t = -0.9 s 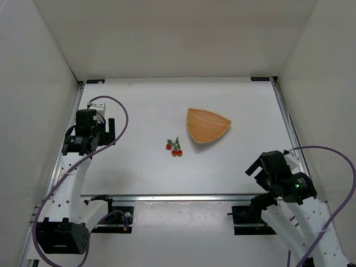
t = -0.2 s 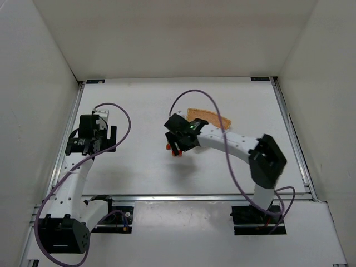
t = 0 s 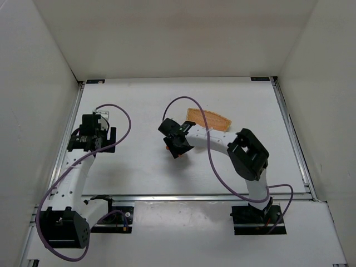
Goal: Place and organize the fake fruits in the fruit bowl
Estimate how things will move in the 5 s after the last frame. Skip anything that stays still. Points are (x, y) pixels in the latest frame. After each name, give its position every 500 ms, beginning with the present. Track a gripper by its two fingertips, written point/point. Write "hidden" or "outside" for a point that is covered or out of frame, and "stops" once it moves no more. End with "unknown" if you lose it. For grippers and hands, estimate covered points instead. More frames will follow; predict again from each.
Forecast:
red cherry sprig with green leaves: (175, 147) hidden hidden (183, 114) (207, 125) stops
single red cherry: (168, 146) hidden (168, 146) (168, 146) (168, 146) (166, 145) (164, 145) (193, 122) hidden hidden (206, 120)
robot's left gripper: (90, 146)/(110, 147) (91, 147)/(110, 149) (91, 147)/(110, 150) (112, 137)/(129, 145) (156, 133)/(168, 145) (163, 143)/(169, 149) (164, 144)/(168, 147) (192, 111)/(196, 115) (189, 108)/(201, 120) (105, 112)/(124, 117) (79, 154)/(99, 151)
robot's right gripper: (178, 155)/(187, 150) (176, 155)/(182, 151) (176, 152)/(180, 150) (182, 121)/(186, 120) (201, 122)/(217, 123) (212, 126)/(230, 129) (213, 128)/(231, 132) (223, 128)/(240, 133) (239, 130)/(258, 139) (245, 146)/(264, 157) (243, 153)/(261, 164)

